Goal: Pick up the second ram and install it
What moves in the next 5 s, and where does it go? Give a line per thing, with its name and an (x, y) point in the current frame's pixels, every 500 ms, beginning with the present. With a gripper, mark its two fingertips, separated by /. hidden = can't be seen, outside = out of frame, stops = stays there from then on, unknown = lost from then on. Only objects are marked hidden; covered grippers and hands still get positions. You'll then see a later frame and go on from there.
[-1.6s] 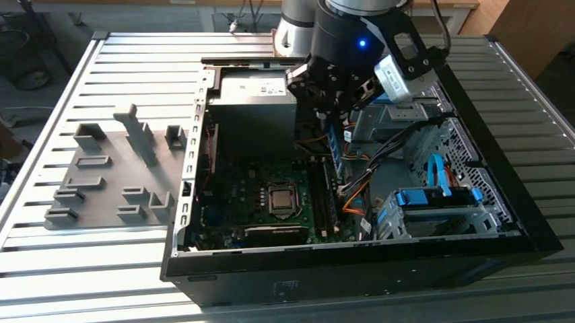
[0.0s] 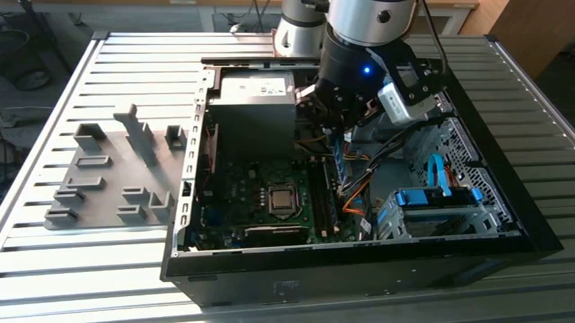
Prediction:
blue RAM stick: (339, 161) (337, 166) (335, 171) (333, 175) (332, 178) (330, 182) (329, 185) (329, 189) (329, 193) (328, 195) (327, 198)
gripper: (334, 144)/(331, 144) (331, 148)/(329, 148) (330, 150)/(327, 150) (329, 153)/(326, 153) (328, 157)/(325, 157) (327, 160)/(324, 160) (326, 163)/(323, 163) (325, 167)/(323, 167) (325, 173)/(322, 173) (324, 176)/(321, 176) (323, 179)/(320, 179)

